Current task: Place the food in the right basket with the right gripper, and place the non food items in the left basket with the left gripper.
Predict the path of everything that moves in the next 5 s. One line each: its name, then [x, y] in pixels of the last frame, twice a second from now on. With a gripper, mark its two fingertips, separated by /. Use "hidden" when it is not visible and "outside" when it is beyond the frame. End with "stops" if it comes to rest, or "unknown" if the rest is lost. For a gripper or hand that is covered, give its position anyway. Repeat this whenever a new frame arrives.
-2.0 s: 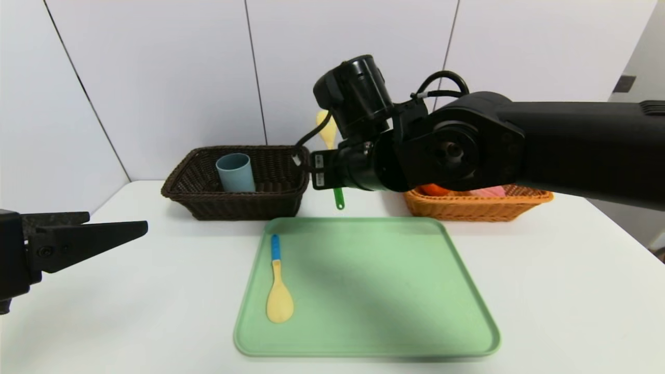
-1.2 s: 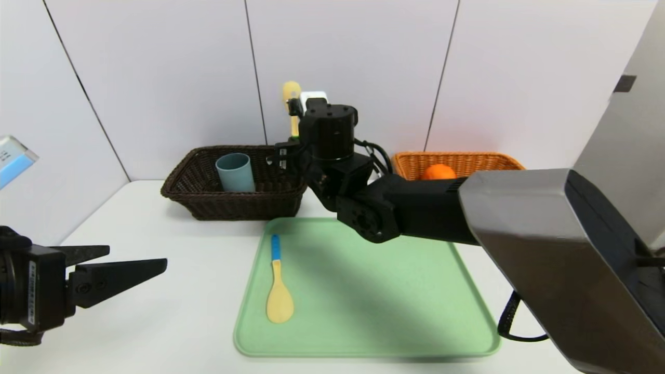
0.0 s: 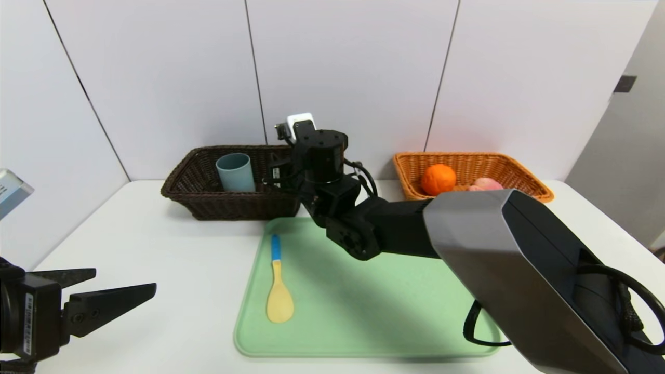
left gripper: [96, 272]/[156, 289] [93, 243]/[155, 256] [117, 201]/[177, 207] [163, 191]/[217, 196] [219, 204]/[269, 206] [252, 221]/[306, 218] [249, 249]/[316, 242] [249, 266]/[315, 258] [251, 268]/[314, 259] stops
right gripper: [275, 161]/[309, 157] [278, 134]/[317, 131] [335, 91]/[374, 91] [401, 111]/[437, 110] [444, 166]/[479, 162] [457, 185]/[491, 180] [458, 188]/[492, 183] [458, 189]/[492, 184] [457, 190]/[491, 185] stops

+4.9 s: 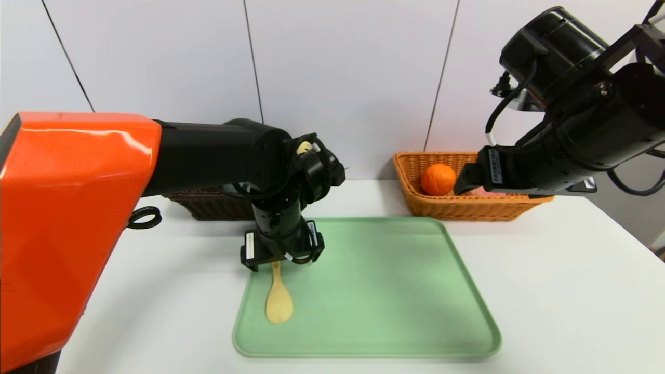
wooden spoon with blue handle: [279, 283] [279, 283] [279, 283] [279, 282] [284, 281] [294, 277] [301, 267] [305, 207] [273, 128] [234, 117] [200, 112]
left gripper: [253, 269]/[314, 260] [256, 270]/[314, 260] [258, 270]/[315, 261] [264, 268]/[306, 261] [276, 264]/[292, 262] [285, 260]/[296, 258] [295, 246]/[305, 243] [298, 183]/[310, 180] [264, 111]/[275, 107] [226, 110]/[237, 106] [194, 113]/[204, 109]

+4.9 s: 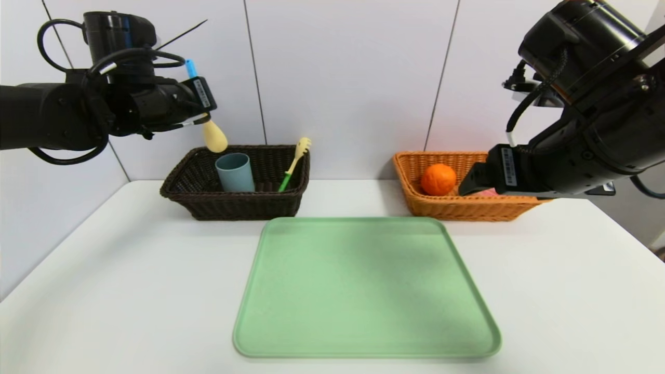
wooden spoon with blue handle: [206, 110] [182, 119] [190, 139] [198, 154] [202, 164] [208, 171] stops
left gripper: [201, 110]/[211, 106] [176, 121]/[187, 117] [184, 143]/[194, 139] [193, 159]/[203, 156] [193, 168]/[209, 163] [181, 126]/[205, 121] [123, 90]/[151, 91] [69, 91]/[100, 95] outside outside outside
right gripper: [458, 192]/[492, 187] [455, 194]/[490, 189] [454, 194]/[489, 189] [453, 194]/[488, 189] [453, 194]/[487, 189] [456, 193]/[491, 187] [481, 138]/[513, 135] [557, 71]/[589, 68] outside outside outside

